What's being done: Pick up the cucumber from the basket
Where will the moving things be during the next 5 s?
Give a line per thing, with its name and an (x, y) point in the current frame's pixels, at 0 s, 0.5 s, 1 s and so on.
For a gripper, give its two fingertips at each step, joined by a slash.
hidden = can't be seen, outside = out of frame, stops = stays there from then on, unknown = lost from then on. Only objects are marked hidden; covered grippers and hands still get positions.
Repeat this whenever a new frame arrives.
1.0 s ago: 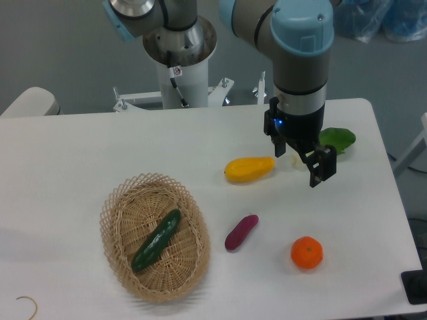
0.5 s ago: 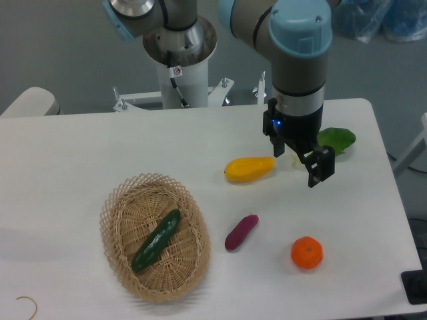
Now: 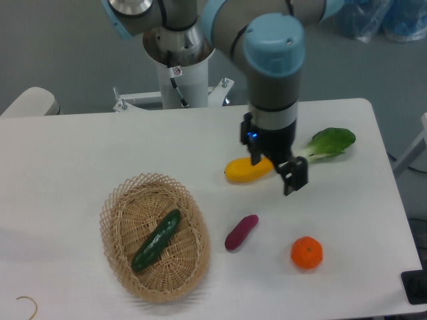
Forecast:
dark green cucumber: (156, 240) (156, 240) (156, 240) (156, 240) (156, 240) (156, 240) (157, 241) (166, 243) (217, 232) (288, 213) (300, 207)
gripper: (289, 190)/(259, 162) (235, 205)/(203, 181) (200, 218)/(169, 196) (184, 237)/(154, 216) (179, 241)/(147, 226) (174, 245)/(145, 231) (166, 245)/(153, 238) (166, 248)/(156, 241) (223, 236)/(212, 228) (303, 215)/(292, 207) (325, 203)/(314, 195)

